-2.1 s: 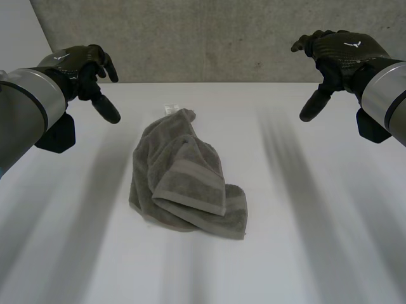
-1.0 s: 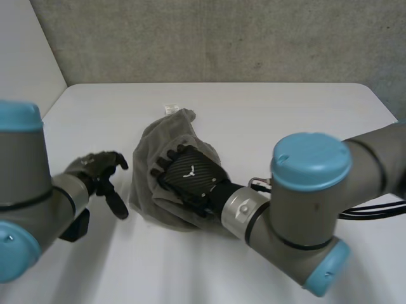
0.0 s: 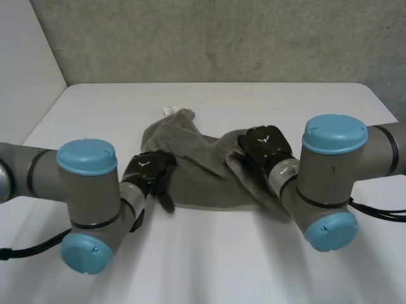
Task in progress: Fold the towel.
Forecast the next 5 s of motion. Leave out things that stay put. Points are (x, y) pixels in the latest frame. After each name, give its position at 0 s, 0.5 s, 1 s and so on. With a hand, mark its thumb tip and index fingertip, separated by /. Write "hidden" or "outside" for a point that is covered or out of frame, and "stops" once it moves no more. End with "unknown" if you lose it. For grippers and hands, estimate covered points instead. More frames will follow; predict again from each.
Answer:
gray towel: (208, 166) (214, 168) (214, 168) (213, 168) (202, 139) (179, 65) (224, 161) (225, 161) (225, 161) (225, 146) (224, 122)
left hand: (171, 210)/(174, 165) (183, 211)/(188, 166) (168, 206)/(176, 164) (159, 199)/(165, 167) (154, 185)/(159, 170) outside (154, 157)/(157, 146) (153, 164)/(157, 153) (151, 160)/(155, 150) (144, 135)/(149, 125) (133, 93)/(138, 84)
right hand: (255, 172)/(240, 141) (279, 181)/(265, 142) (283, 194)/(263, 143) (275, 201)/(246, 156) (239, 175)/(223, 155) outside (304, 154)/(293, 134) (274, 193)/(243, 152) (235, 205)/(211, 181) (244, 163)/(231, 150) (272, 100)/(260, 88)

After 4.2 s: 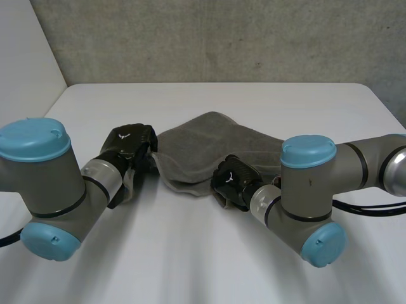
gray towel: (225, 161) (224, 137) (223, 113) (222, 89) (207, 74) (213, 142) (218, 139) (223, 137) (221, 144) (219, 145) (217, 141)
left hand: (151, 161)/(155, 150) (140, 118)/(144, 109) (129, 76)/(134, 68) (118, 34)/(124, 27) (133, 97)/(138, 85) (136, 168)/(139, 155) (119, 158)/(120, 144) (104, 144)/(103, 130) (104, 147)/(104, 134) (101, 146)/(100, 134) (98, 137)/(98, 125)
right hand: (227, 201)/(214, 187) (255, 138)/(243, 125) (283, 75)/(272, 63) (311, 11)/(301, 1) (293, 96)/(281, 80) (306, 171)/(293, 151) (317, 164)/(308, 146) (330, 157)/(321, 138) (328, 170)/(315, 147) (324, 171)/(314, 152) (328, 155)/(318, 138)

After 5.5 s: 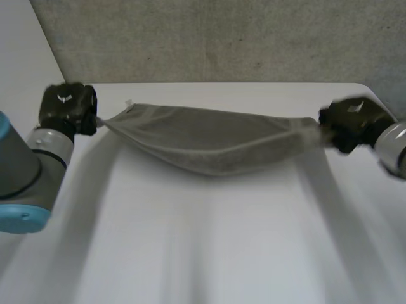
gray towel: (216, 137) (209, 136) (206, 75) (206, 52) (216, 131) (216, 131) (215, 140) (217, 158) (218, 165) (219, 159) (219, 161)
left hand: (95, 128)/(95, 117) (49, 35)/(57, 13) (75, 29)/(79, 12) (101, 53)/(102, 40) (115, 144)/(117, 131) (107, 149)/(109, 136) (93, 149)/(96, 138) (78, 145)/(83, 135) (98, 138)/(105, 129) (118, 132)/(124, 123) (121, 140)/(126, 105)
right hand: (332, 139)/(322, 123) (388, 29)/(384, 9) (356, 33)/(349, 14) (325, 63)/(315, 45) (311, 153)/(301, 135) (315, 162)/(305, 146) (333, 156)/(324, 145) (361, 150)/(348, 136) (348, 141)/(334, 127) (334, 133)/(322, 120) (335, 138)/(320, 101)

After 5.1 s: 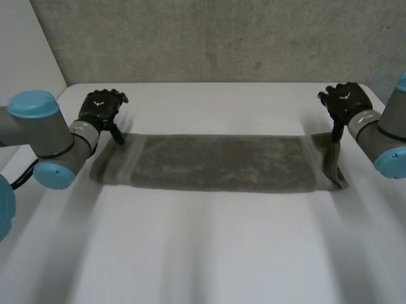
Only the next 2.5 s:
gray towel: (219, 163) (221, 163) (222, 163) (230, 163) (258, 164) (222, 170)
left hand: (122, 143)/(127, 101) (119, 151)/(124, 120) (116, 160)/(122, 138) (117, 168)/(120, 151) (123, 176)/(122, 133) (126, 178)/(124, 130)
right hand: (335, 140)/(320, 96) (337, 155)/(323, 120) (338, 169)/(327, 143) (349, 178)/(339, 158) (331, 115)/(319, 93) (232, 149)/(215, 121)

